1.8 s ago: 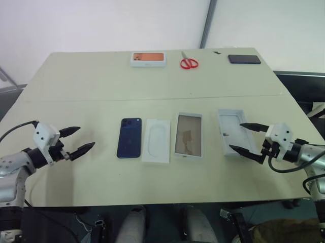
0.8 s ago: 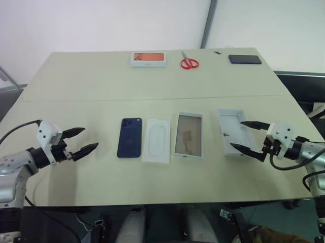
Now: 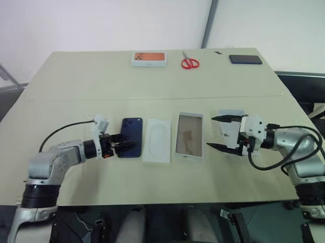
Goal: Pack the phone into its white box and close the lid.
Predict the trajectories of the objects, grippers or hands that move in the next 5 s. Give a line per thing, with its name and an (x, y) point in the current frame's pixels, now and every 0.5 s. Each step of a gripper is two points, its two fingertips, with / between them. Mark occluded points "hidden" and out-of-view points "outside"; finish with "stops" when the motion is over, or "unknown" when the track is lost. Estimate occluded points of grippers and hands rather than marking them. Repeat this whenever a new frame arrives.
white paper insert tray: (156, 141) (158, 141) (159, 142) (159, 142) (160, 142) (162, 142) (160, 133) (159, 122) (163, 114) (168, 118) (173, 123)
white box base with brown interior: (189, 136) (189, 136) (189, 136) (189, 136) (189, 136) (191, 136) (192, 136) (190, 136) (178, 137) (175, 135) (174, 134)
left gripper: (129, 137)/(138, 144) (143, 138)/(147, 143) (157, 139)/(157, 141) (160, 140)/(158, 141) (158, 143)/(156, 144) (156, 145)/(155, 146) (153, 137)/(152, 138) (151, 127)/(150, 128) (155, 120)/(154, 121) (159, 123)/(158, 124) (165, 128)/(164, 129)
right gripper: (211, 118)/(206, 143) (206, 120)/(202, 145) (201, 122)/(197, 147) (200, 123)/(196, 147) (199, 122)/(195, 147) (198, 121)/(194, 146) (193, 132)/(191, 157) (184, 147)/(183, 169) (172, 154)/(171, 161) (183, 144)/(180, 152) (199, 130)/(195, 144)

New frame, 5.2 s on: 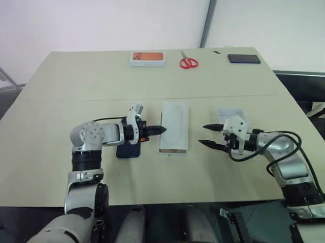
white paper insert tray: (175, 125) (174, 127) (174, 129) (172, 132) (168, 136) (168, 138) stops
white box base with brown interior: (174, 134) (174, 134) (174, 134) (172, 135) (168, 138) stops
left gripper: (167, 129)/(166, 130) (153, 124)/(156, 129) (139, 119)/(146, 128) (130, 114)/(139, 123) (127, 112)/(137, 122) (126, 111)/(136, 120) (124, 111)/(136, 120) (109, 119)/(119, 126) (114, 134)/(112, 136) (120, 135)/(118, 137) (127, 134)/(125, 137)
right gripper: (203, 127)/(198, 140) (187, 126)/(184, 134) (171, 125)/(170, 128) (165, 134)/(164, 135) (164, 141)/(163, 143) (165, 141)/(165, 143) (163, 134)/(163, 136) (161, 130)/(160, 131) (139, 133)/(139, 134) stops

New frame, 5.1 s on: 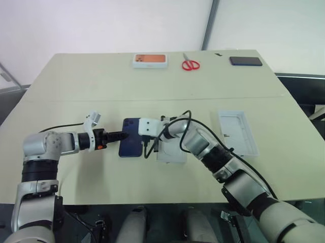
dark blue phone: (132, 137) (130, 135) (128, 136) (128, 135) (126, 128) (122, 121) (128, 122) (131, 121) (132, 119) (138, 123) (154, 127)
white paper insert tray: (169, 139) (169, 139) (169, 139) (169, 139) (169, 139) (169, 139) (168, 139) (162, 136) (153, 130) (155, 130) (156, 130)
white box base with brown interior: (169, 140) (169, 140) (169, 140) (169, 140) (169, 140) (169, 140) (168, 140) (162, 137) (153, 131) (155, 131) (156, 131)
left gripper: (129, 134)/(126, 137) (139, 136)/(136, 139) (133, 138)/(131, 140) (132, 138)/(130, 140) (129, 131)/(128, 133) (126, 125)/(125, 126) (132, 125)/(131, 127) (134, 124)/(133, 126) (136, 121)/(135, 123) (141, 127)/(140, 128) (156, 129)/(154, 131)
right gripper: (139, 133)/(139, 135) (138, 133)/(138, 135) (138, 134)/(137, 136) (138, 134)/(137, 136) (144, 131)/(143, 140) (155, 133)/(154, 150) (164, 151)/(165, 167) (161, 152)/(160, 160) (151, 143)/(149, 153) (162, 132)/(159, 152) (183, 126)/(179, 145)

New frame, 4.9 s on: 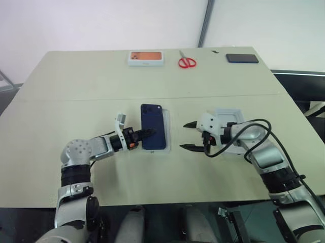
dark blue phone: (153, 127) (158, 128) (158, 128) (157, 129) (157, 129) (157, 129) (157, 129) (157, 129) (157, 129) (157, 129) (162, 132)
white box base with brown interior: (156, 131) (156, 131) (156, 131) (156, 131) (156, 131) (156, 131) (156, 131) (156, 131) (156, 131) (156, 131) (162, 133)
left gripper: (156, 131)/(154, 132) (157, 125)/(154, 128) (156, 125)/(153, 128) (135, 119)/(133, 123) (137, 120)/(135, 123) (136, 123)/(134, 125) (137, 124)/(135, 126) (133, 120)/(135, 122) (129, 124)/(135, 128) (138, 129)/(139, 130) (147, 134)/(148, 135)
right gripper: (183, 126)/(179, 145) (181, 124)/(177, 143) (178, 123)/(174, 142) (178, 121)/(173, 140) (174, 115)/(168, 134) (161, 121)/(158, 127) (150, 131)/(149, 134) (152, 119)/(150, 123) (172, 115)/(170, 120) (172, 122)/(171, 124) (174, 125)/(173, 127)

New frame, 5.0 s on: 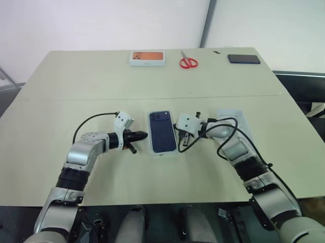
dark blue phone: (162, 132) (175, 135) (192, 138) stops
white box base with brown interior: (162, 133) (175, 136) (192, 139) stops
white box lid with blue phone picture: (235, 132) (238, 133) (238, 133) (238, 133) (240, 133) (241, 132) (241, 132) (241, 132) (241, 132) (241, 132) (238, 130)
left gripper: (147, 134)/(148, 135) (161, 134)/(161, 136) (177, 139)/(178, 140) (179, 139)/(179, 140) (167, 129)/(167, 130) (155, 119)/(156, 122) (140, 123)/(147, 140) (133, 134)/(139, 157) (136, 134)/(141, 157) (139, 133)/(143, 158) (141, 131)/(145, 156)
right gripper: (174, 125)/(173, 127) (189, 133)/(188, 135) (205, 134)/(204, 135) (207, 135)/(207, 137) (213, 137)/(212, 138) (215, 136)/(213, 140) (229, 120)/(216, 134) (237, 134)/(222, 145) (230, 136)/(219, 143) (223, 139)/(216, 141) (225, 137)/(221, 136)

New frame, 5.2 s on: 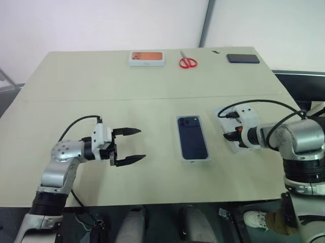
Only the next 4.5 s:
white box lid with blue phone picture: (237, 129) (199, 113) (171, 116) (166, 130) (167, 132) (176, 135) (185, 138) (188, 141) (189, 140) (191, 138)
left gripper: (142, 131)/(146, 155) (136, 120)/(145, 140) (135, 114)/(146, 130) (142, 119)/(149, 128) (153, 127)/(155, 128) (167, 125)/(168, 126) (172, 119)/(173, 121) (170, 126)/(171, 128) (167, 137)/(168, 138) (173, 130)/(173, 132)
right gripper: (225, 136)/(223, 135) (194, 120)/(192, 118) (171, 123)/(169, 120) (167, 134)/(165, 133) (166, 134)/(164, 132) (184, 128)/(177, 128) (206, 120)/(198, 123) (207, 121)/(204, 124) (203, 123)/(201, 125) (202, 121)/(201, 123)

